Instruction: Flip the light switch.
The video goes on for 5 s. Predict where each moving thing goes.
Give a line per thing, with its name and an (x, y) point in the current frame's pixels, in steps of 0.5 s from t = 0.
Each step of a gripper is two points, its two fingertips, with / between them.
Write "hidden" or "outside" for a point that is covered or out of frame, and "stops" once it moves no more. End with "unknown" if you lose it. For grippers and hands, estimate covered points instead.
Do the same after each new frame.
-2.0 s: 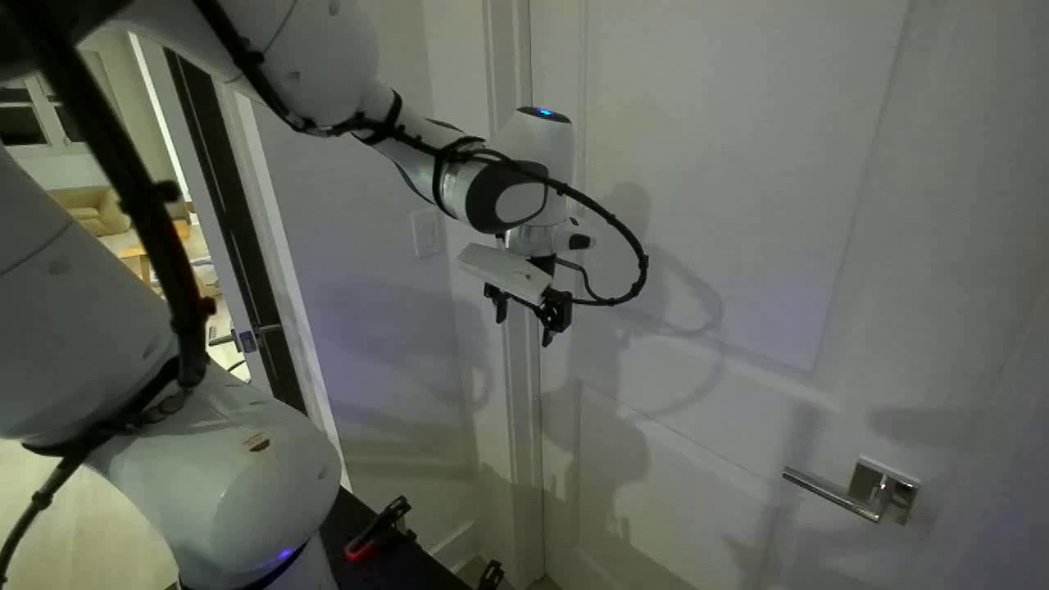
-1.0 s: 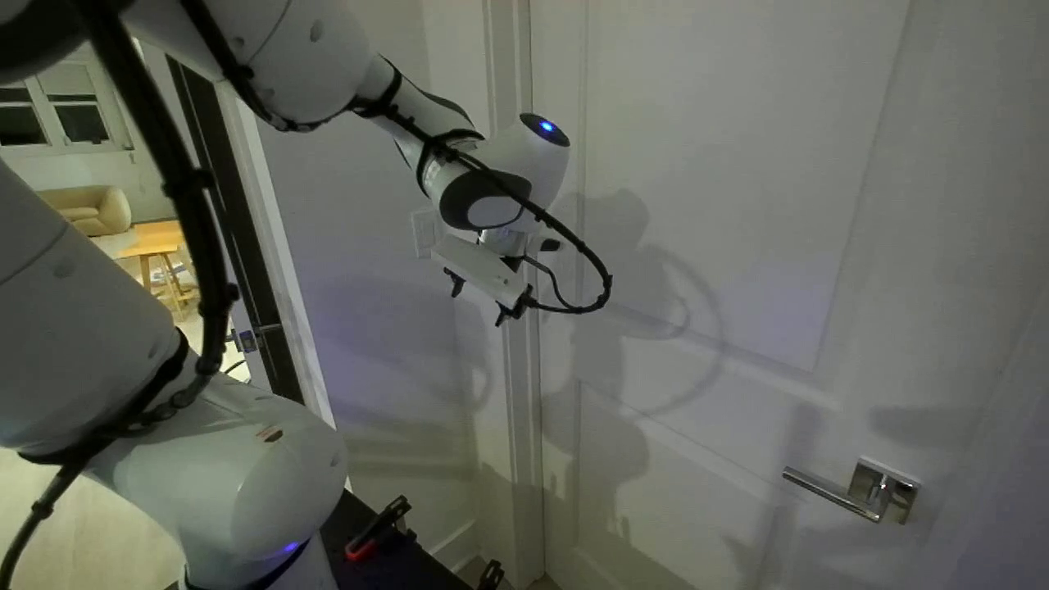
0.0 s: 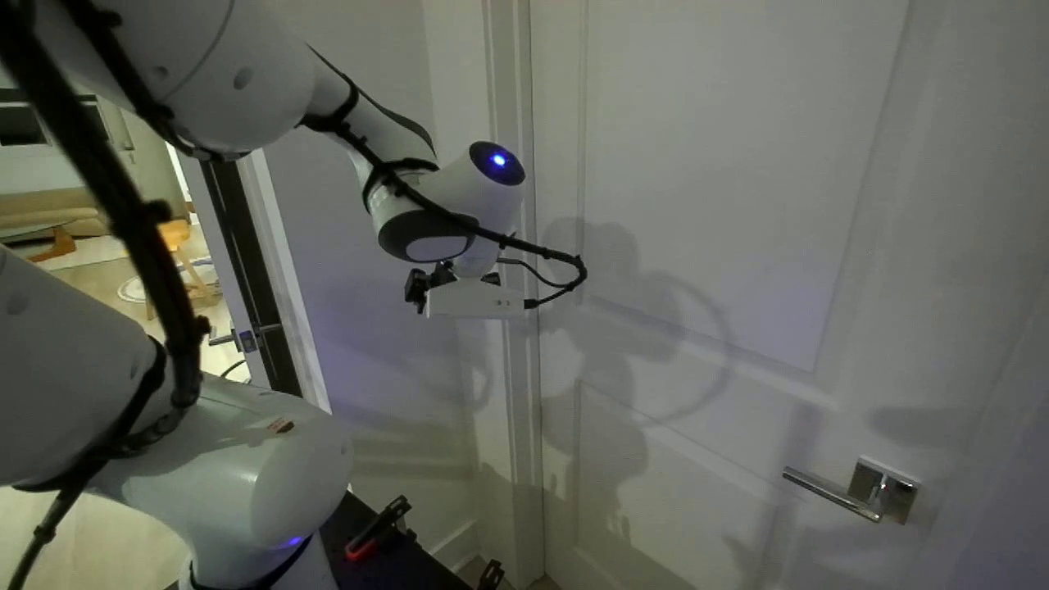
gripper: (471, 310)/(423, 310) (473, 285)/(428, 286) (462, 268)/(433, 269) (455, 268)/(450, 269) (456, 251)/(455, 251) (451, 246)/(451, 246) (447, 246)/(446, 246) (437, 242)/(437, 242) stops

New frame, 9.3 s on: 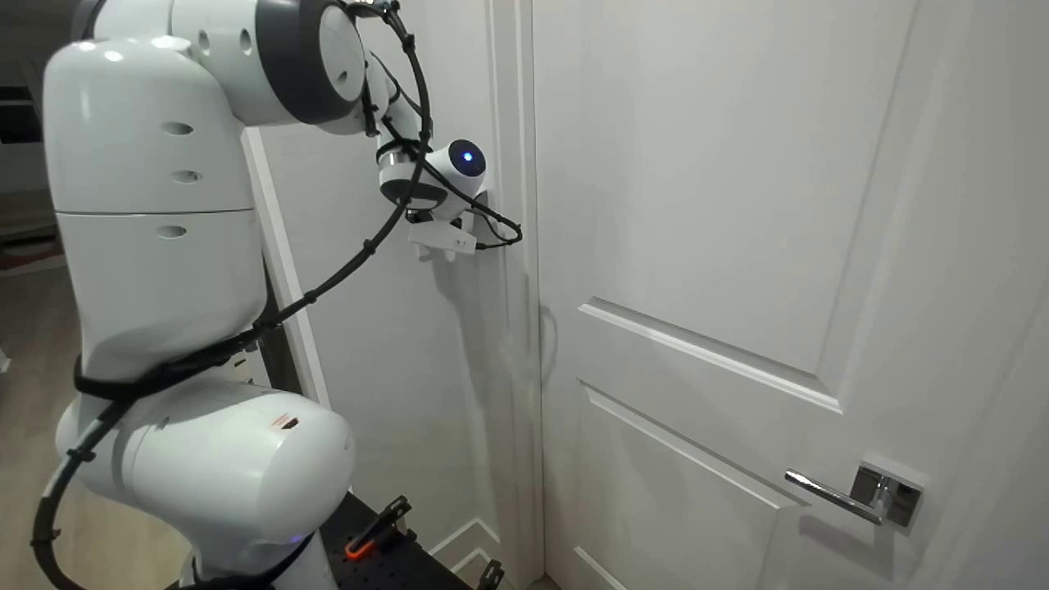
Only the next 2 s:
gripper: (429, 233)/(428, 233) (439, 253)/(439, 253) (437, 260)/(437, 260) (430, 269)/(430, 269) (439, 286)/(429, 279)

